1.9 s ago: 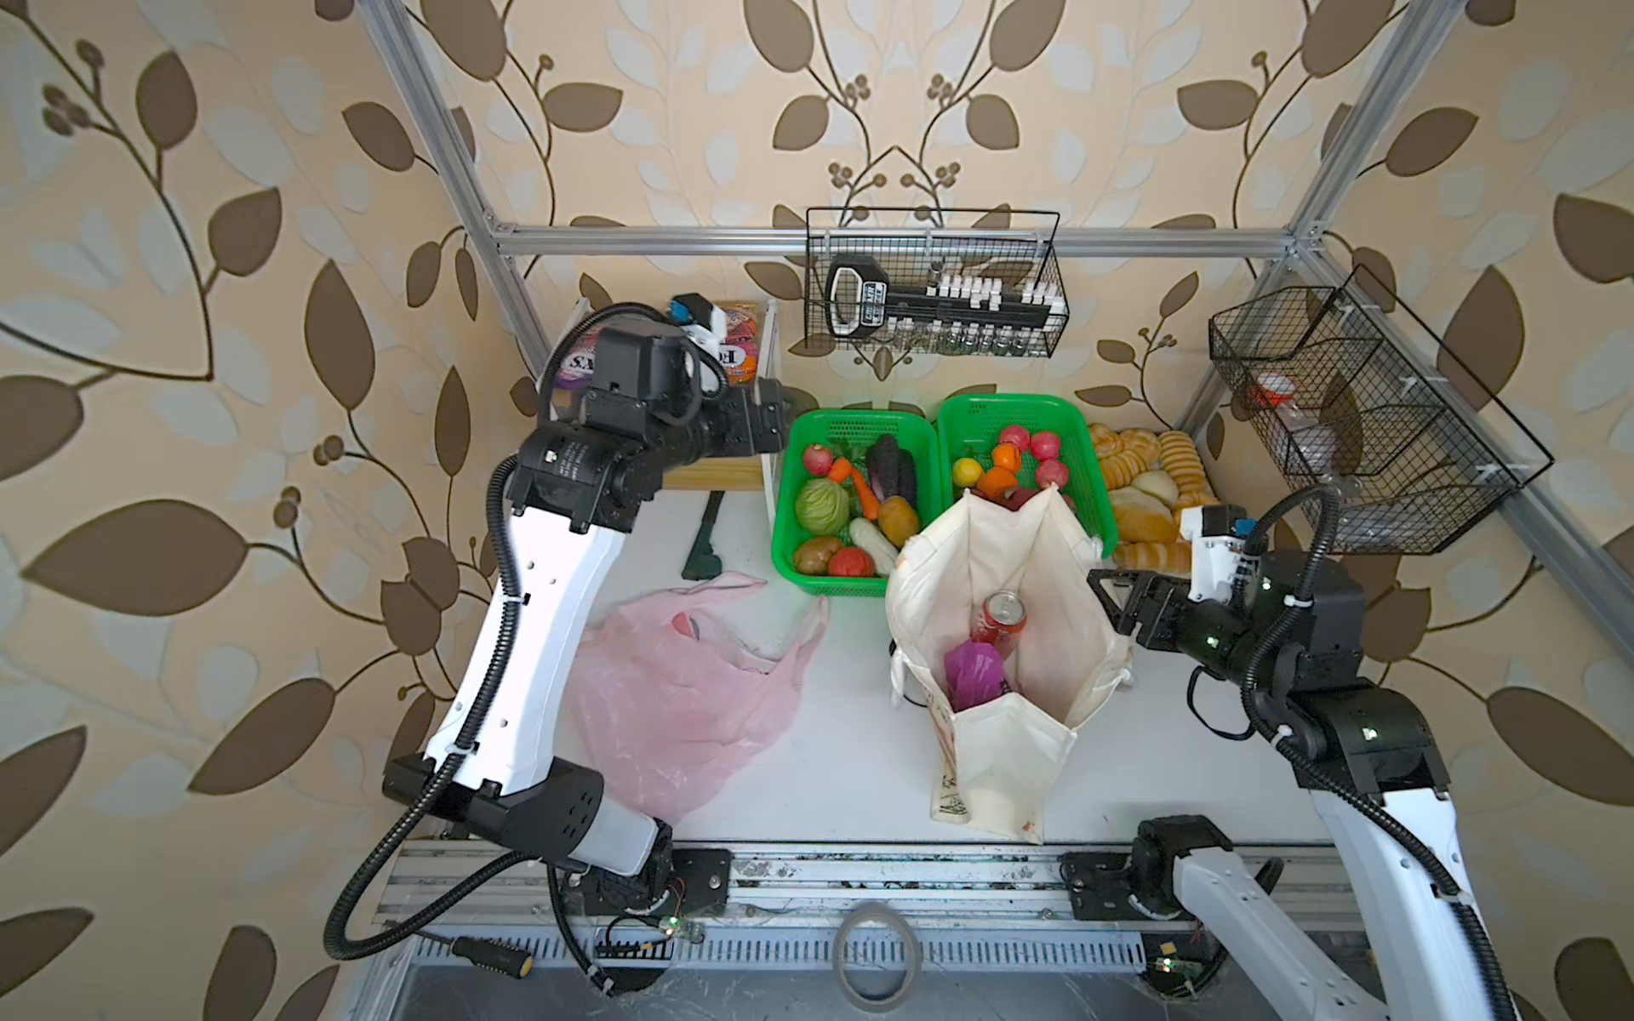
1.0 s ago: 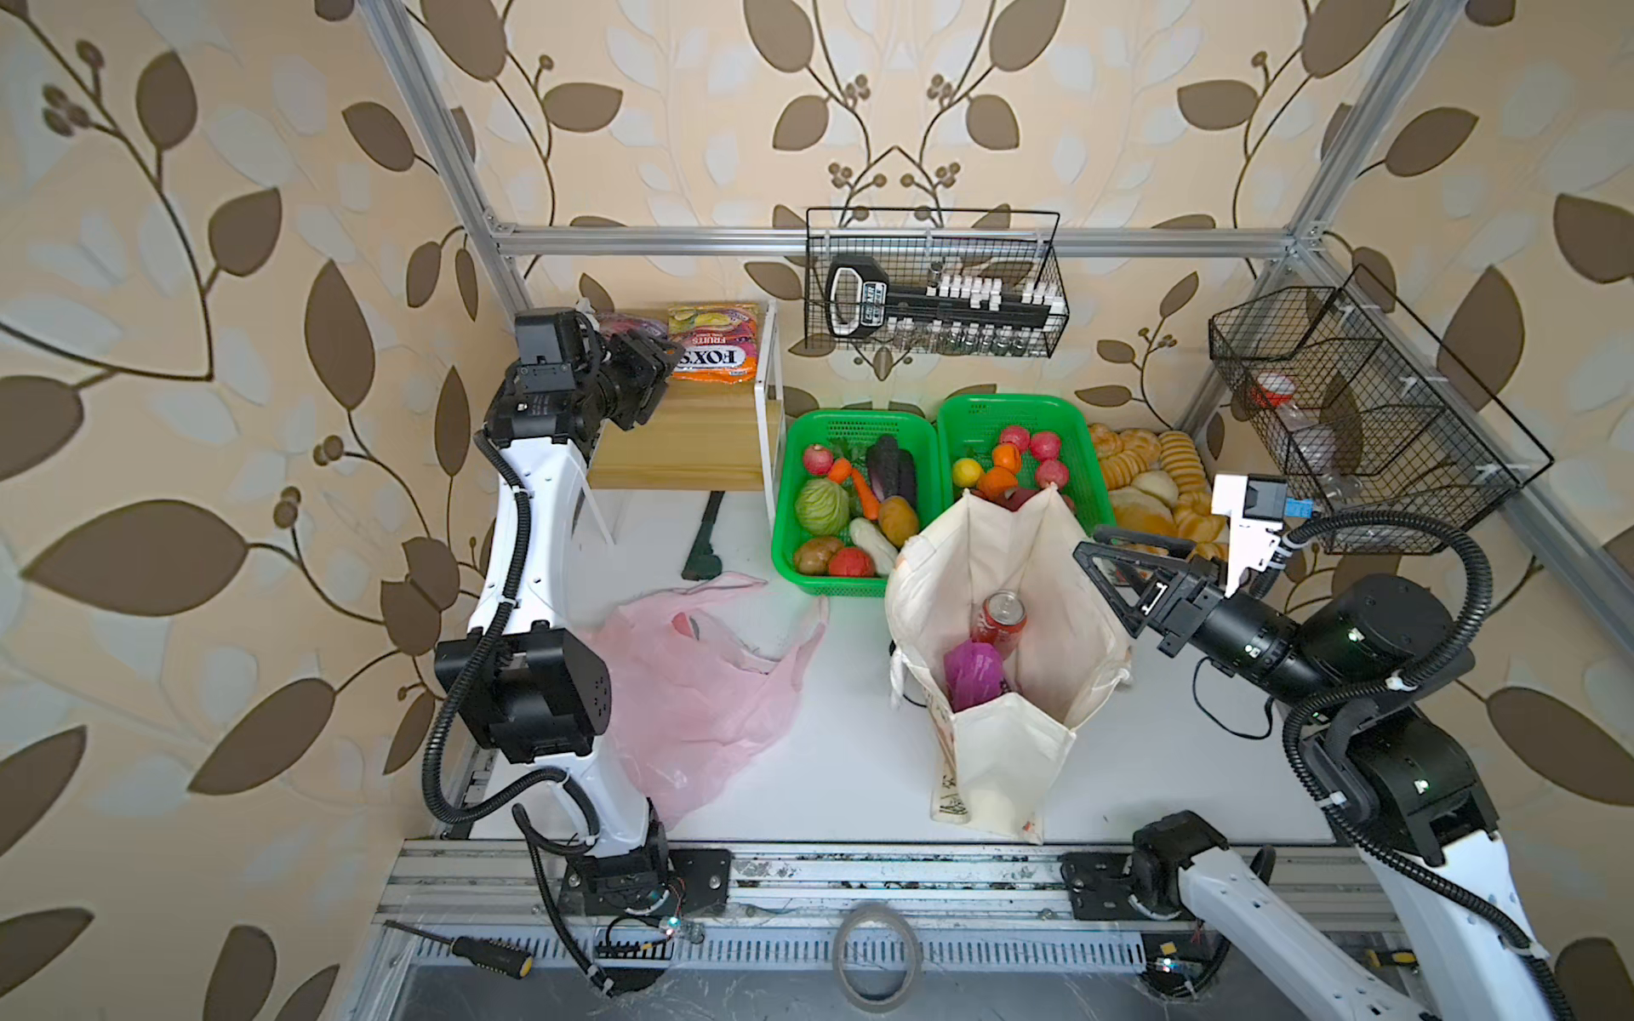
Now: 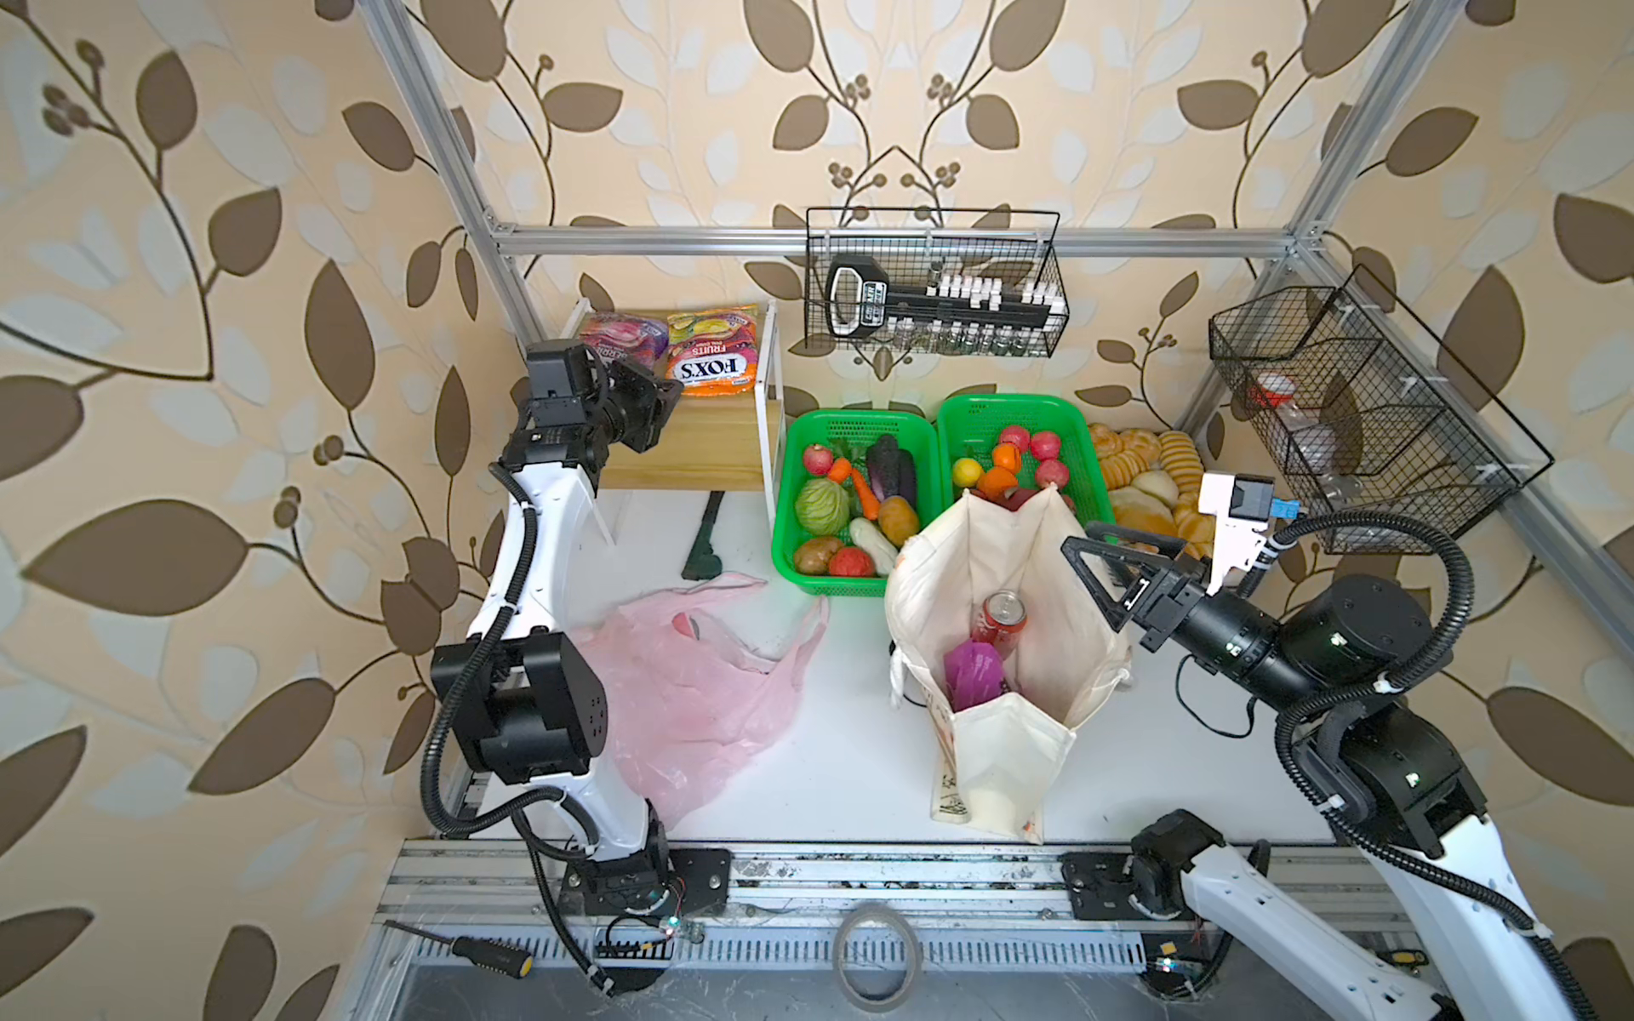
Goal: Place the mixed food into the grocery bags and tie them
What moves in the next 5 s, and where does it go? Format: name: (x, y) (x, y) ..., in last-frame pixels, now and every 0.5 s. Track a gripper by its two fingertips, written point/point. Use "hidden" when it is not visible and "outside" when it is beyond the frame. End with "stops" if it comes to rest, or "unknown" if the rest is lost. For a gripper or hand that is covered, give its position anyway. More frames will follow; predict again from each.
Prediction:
orange Fox's candy packet: (710, 352) (702, 362) (701, 363) (699, 371) (714, 377) (853, 442) (1001, 597) (1023, 646) (1034, 671) (1049, 676) (1052, 676)
robot's left gripper: (680, 385)/(680, 384) (670, 412)/(677, 383) (676, 411)/(681, 383) (675, 395)/(676, 394) (693, 375)/(694, 374) (844, 414)/(845, 413) (1010, 567)/(1011, 567) (1036, 619)/(1037, 618) (970, 620)/(1012, 620) (844, 576)/(896, 566) (923, 600)/(925, 599)
robot's right gripper: (1065, 541)/(1087, 528) (1062, 542)/(1084, 530) (1060, 544)/(1083, 533) (1062, 546)/(1085, 536) (1067, 544)/(1093, 537) (1108, 554)/(1153, 560) (1100, 579)/(1152, 591) (1085, 601)/(1136, 615) (1082, 601)/(1133, 615) (1098, 575)/(1150, 588) (1108, 598)/(1120, 600)

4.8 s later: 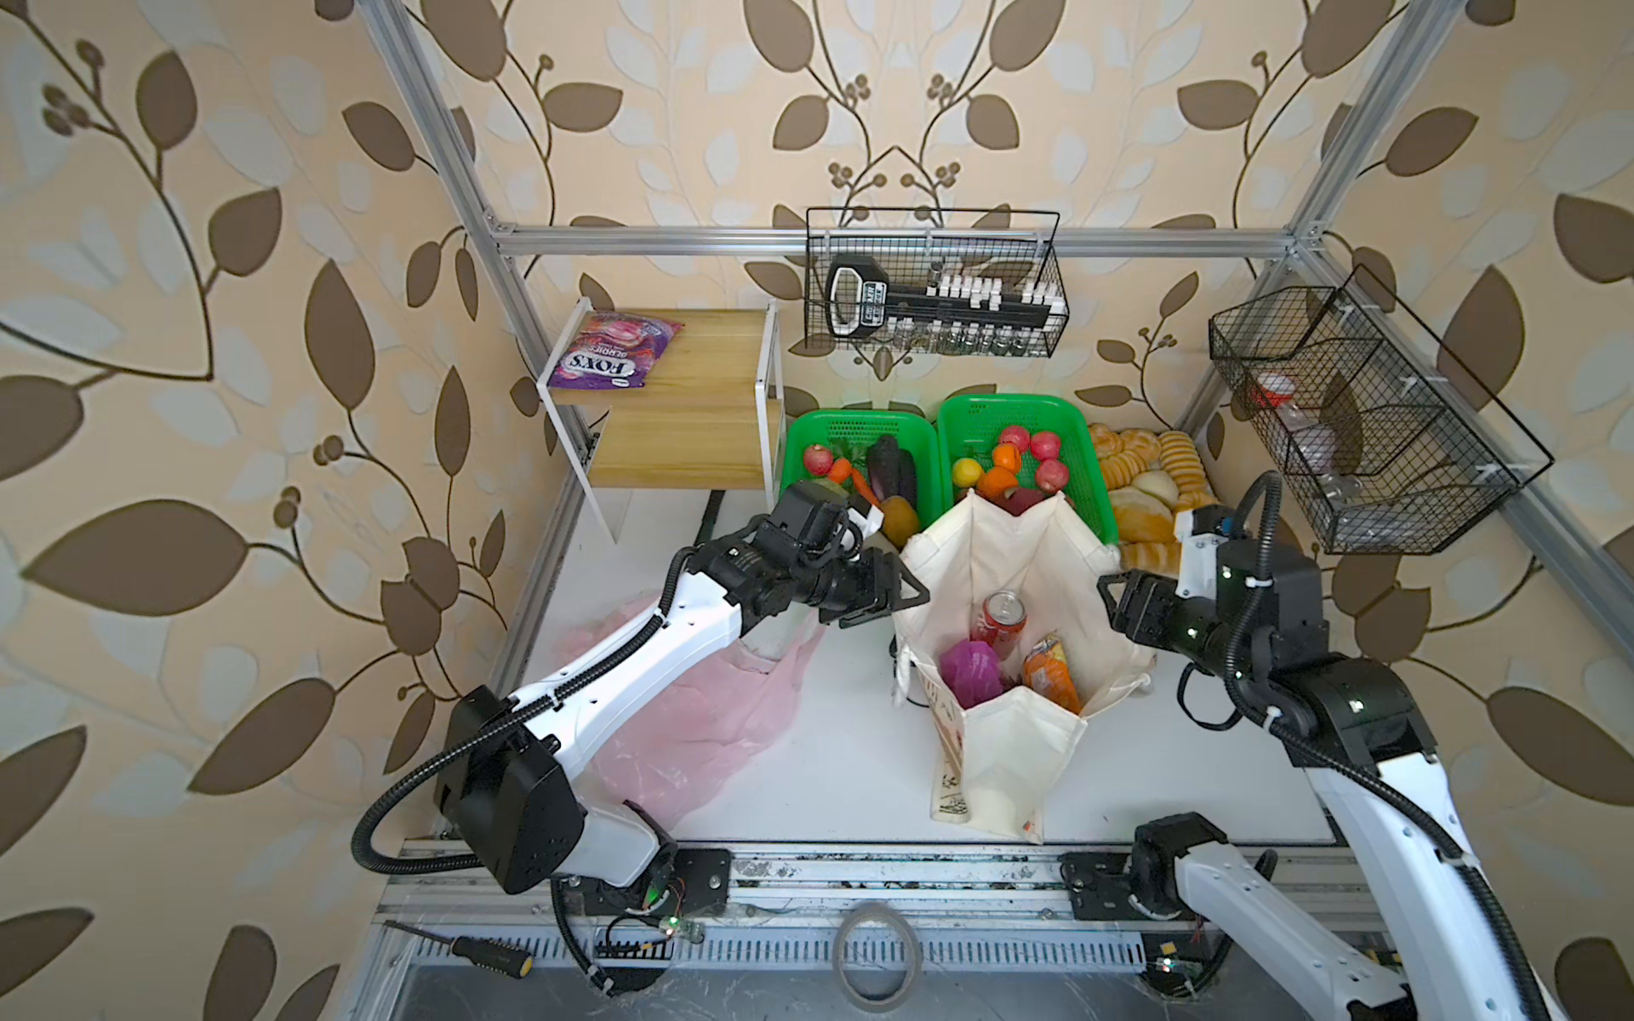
orange Fox's candy packet: (1049, 676) (1057, 674) (1117, 679) (1159, 679) (1185, 668) (1204, 664) (1212, 668) (1215, 688) stops
cream canvas tote bag: (1019, 661) (1052, 656) (1110, 656) (1151, 653) (1181, 646) (1198, 643) (1202, 643) (1212, 653) (1217, 653) stops
magenta snack packet: (970, 671) (1001, 682) (1077, 694) (1128, 697) (1156, 675) hidden hidden (1190, 699) (1192, 699) (1192, 699) hidden
robot's left gripper: (899, 607)/(927, 596) (979, 600)/(980, 600) (1071, 613)/(1073, 613) (1131, 616)/(1133, 616) (1154, 606)/(1155, 605) (1193, 607)/(1194, 607) (1205, 606)/(1206, 605) (1179, 606)/(1180, 605) (1164, 605)/(1176, 597) (1066, 582)/(1099, 564) (842, 537)/(875, 510)
robot's right gripper: (1101, 583)/(1145, 594) (1160, 597)/(1162, 597) (1236, 592)/(1238, 593) (1262, 586)/(1264, 587) (1282, 549)/(1284, 550) (1305, 551)/(1308, 552) (1301, 550)/(1303, 551) (1276, 530)/(1319, 542) (1223, 503)/(1266, 516) (1153, 558)/(1178, 563) (969, 649)/(1005, 637)

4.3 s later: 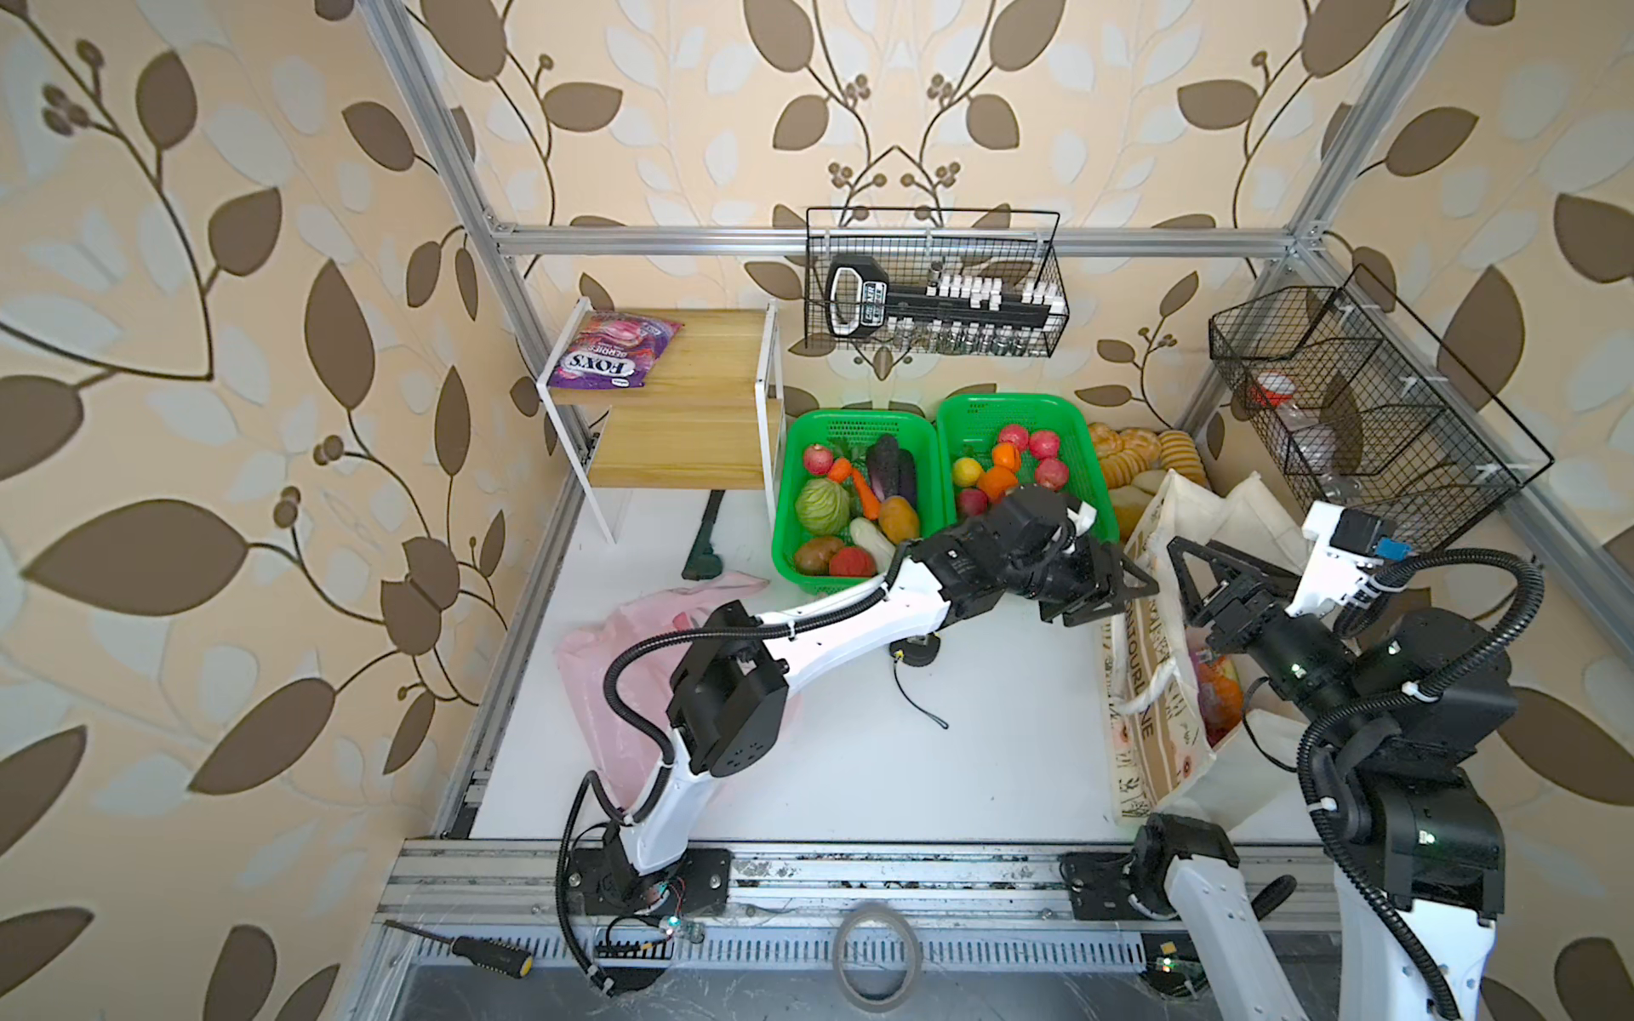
robot's left gripper: (1125, 600)/(1155, 583) (888, 542)/(918, 517) (810, 533)/(846, 506) (804, 538)/(840, 512) (806, 540)/(843, 514) (808, 542)/(844, 515) (808, 544)/(844, 517) (808, 544)/(844, 517) (796, 546)/(837, 520) (732, 570)/(772, 542) (694, 659)/(730, 629)
robot's right gripper: (1173, 540)/(1205, 545) (1072, 602)/(1094, 602) (974, 665)/(1015, 660) (1062, 688)/(1100, 700) (1067, 683)/(1100, 697) (1089, 669)/(1118, 682) (1093, 669)/(1125, 682) (1090, 669)/(1124, 681) (999, 642)/(1047, 647) (944, 634)/(981, 629) (877, 651)/(911, 641)

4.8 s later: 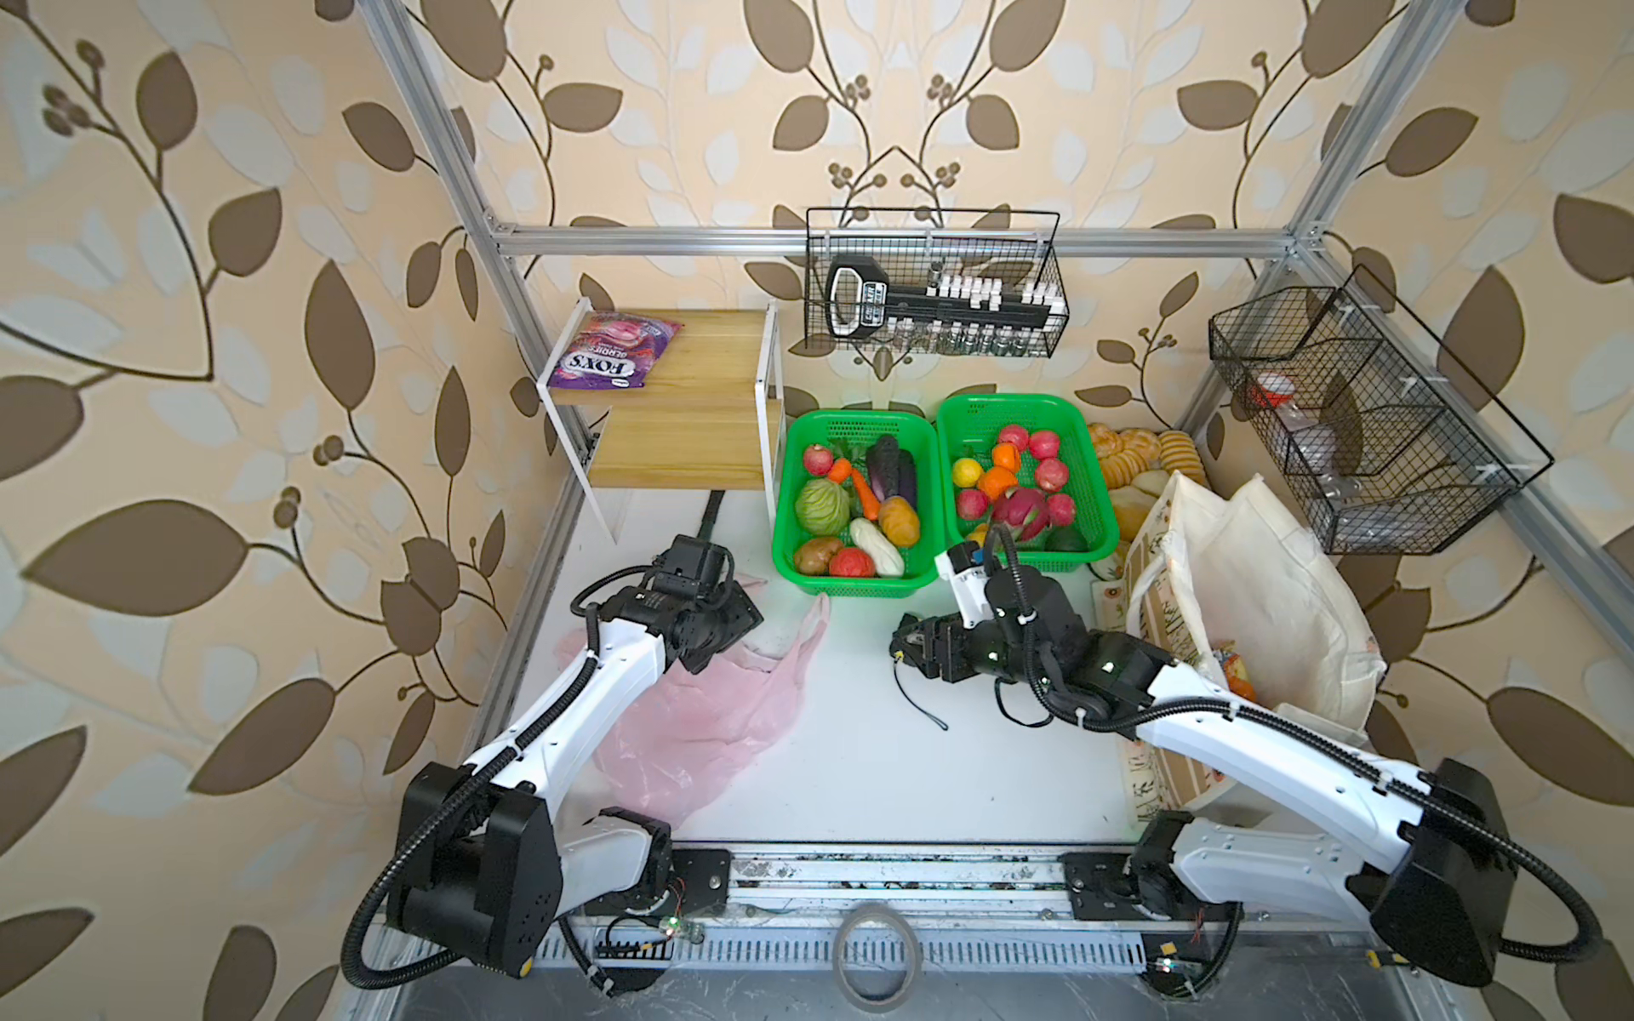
pink plastic bag: (689, 699) (707, 698) (725, 696) (743, 694) (792, 686) (792, 683) (793, 683) (798, 682) (801, 686) (818, 699) (837, 715)
robot's left gripper: (712, 644)/(750, 613) (694, 668)/(724, 644) (715, 640)/(716, 640) (755, 643)/(756, 643) (784, 637)/(785, 637) (786, 631)/(787, 631) (786, 634)/(786, 634) (786, 634)/(788, 634) (785, 641)/(787, 641) (776, 638)/(825, 653) (799, 653)/(863, 669)
robot's right gripper: (895, 638)/(930, 629) (873, 650)/(907, 639) (878, 640)/(914, 632) (945, 583)/(973, 590) (917, 627)/(938, 636) (929, 649)/(955, 664) (930, 660)/(960, 626) (919, 677)/(944, 625) (934, 628)/(935, 626) (912, 605)/(913, 604) (926, 574)/(928, 573)

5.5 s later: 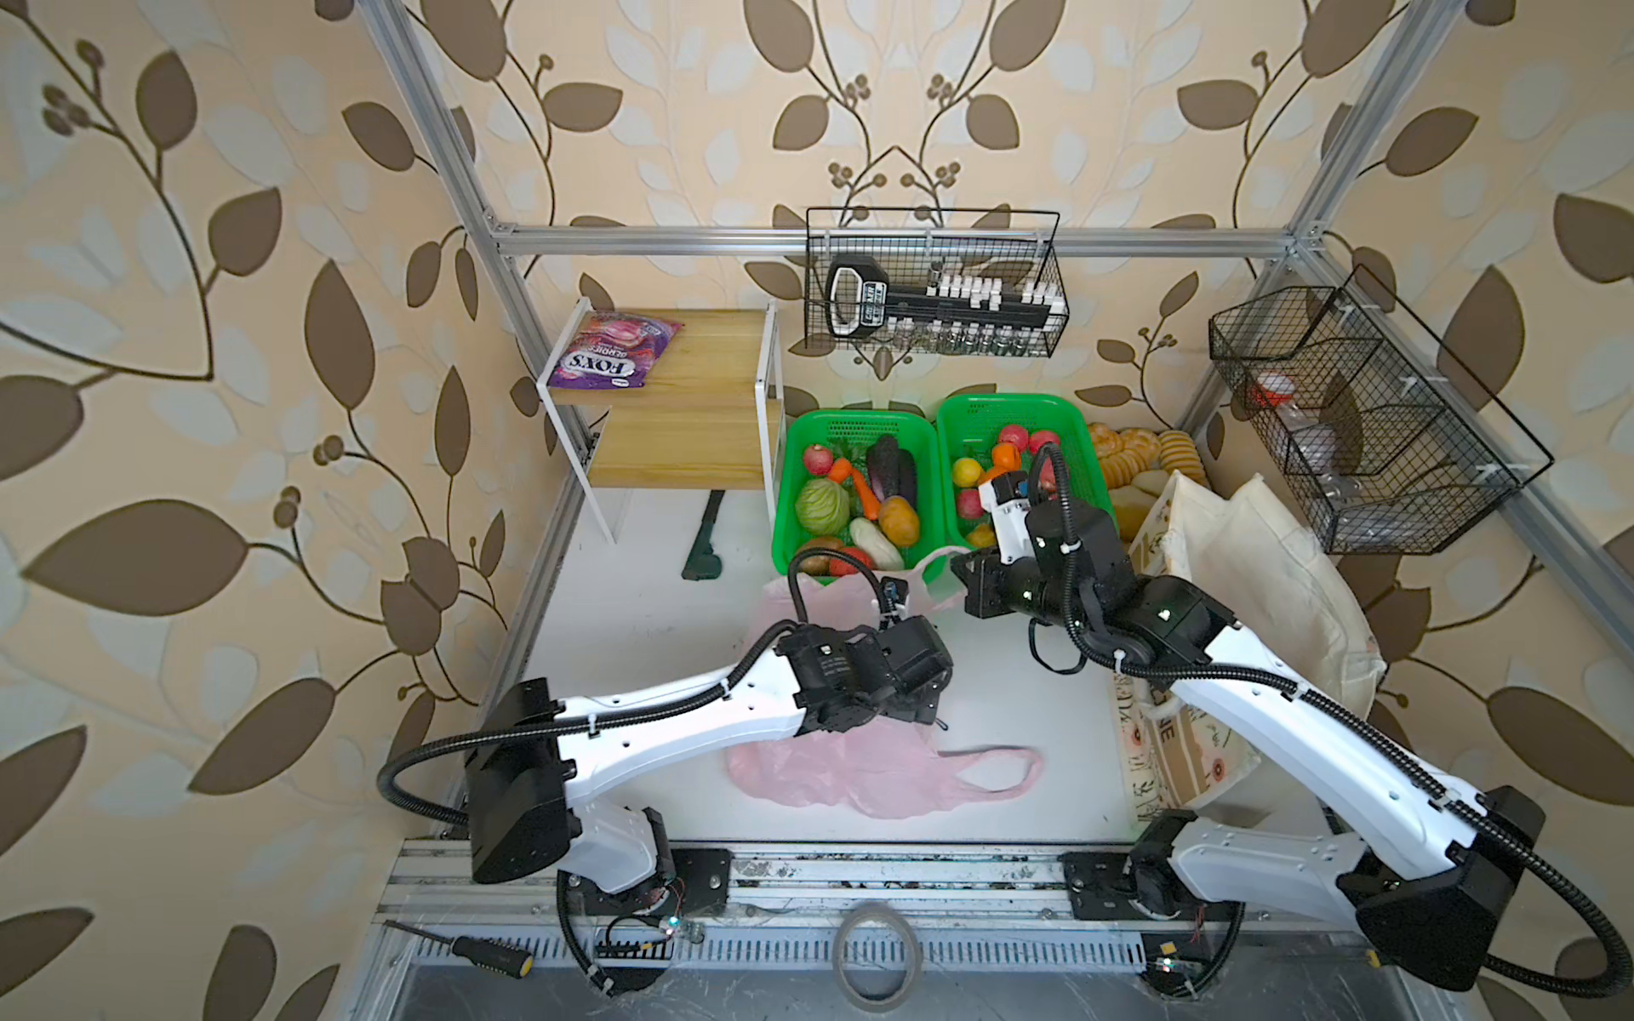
pink plastic bag: (866, 707) (883, 702) (865, 696) (828, 692) (812, 679) (806, 673) stops
pink dragon fruit: hidden hidden hidden hidden (1021, 516) hidden (1020, 516) (1016, 517) (1009, 529) (992, 562) (931, 620)
robot's left gripper: (855, 664)/(926, 681) (880, 667)/(910, 676) (875, 681)/(877, 682) (818, 655)/(819, 656) (793, 640)/(794, 641) (784, 637)/(785, 637) (785, 625)/(786, 626) (787, 622)/(788, 623) (787, 622)/(788, 623) (792, 616)/(794, 616) (808, 625)/(809, 625)
robot's right gripper: (953, 564)/(955, 563) (969, 561)/(970, 561) (950, 554)/(953, 553) (894, 541)/(926, 519) (930, 533)/(953, 502) (976, 494)/(1028, 501) (999, 488)/(1056, 511) (993, 507)/(1037, 529) (999, 470)/(1038, 484) (978, 543)/(1018, 547) (916, 649)/(943, 635)

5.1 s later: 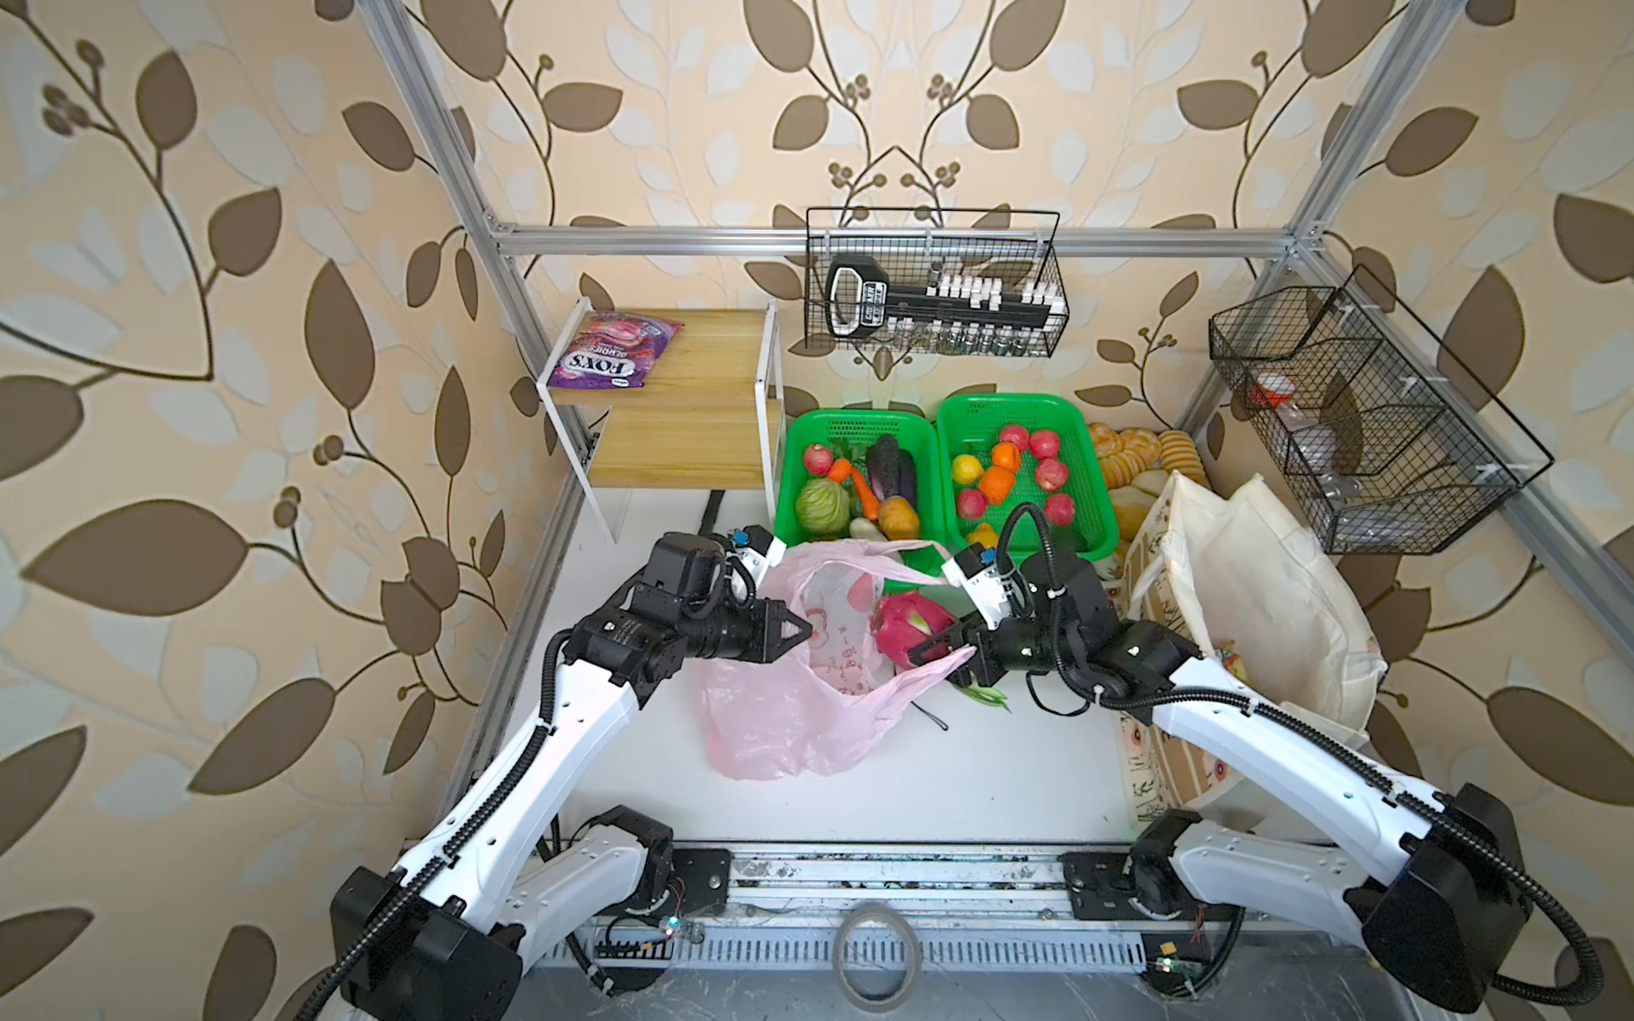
pink dragon fruit: (917, 633) (929, 633) (883, 636) (873, 630) (869, 655) (864, 679) (863, 684) (863, 684) (862, 683) (840, 679) (809, 676)
robot's left gripper: (808, 629)/(810, 629) (807, 634)/(808, 634) (826, 636)/(827, 636) (831, 633)/(832, 633) (831, 631)/(832, 631) (811, 621)/(812, 621) (807, 619)/(808, 619) (804, 619)/(805, 619) (804, 619)/(805, 619) (761, 613)/(762, 613) (713, 598)/(714, 597)
robot's right gripper: (913, 653)/(938, 637) (928, 658)/(951, 634) (887, 658)/(905, 636) (872, 653)/(897, 629) (876, 653)/(901, 623) (917, 656)/(939, 615) (986, 616)/(1006, 596) (951, 665)/(977, 662) (920, 692)/(939, 687) (911, 669)/(911, 669) (872, 640)/(872, 640)

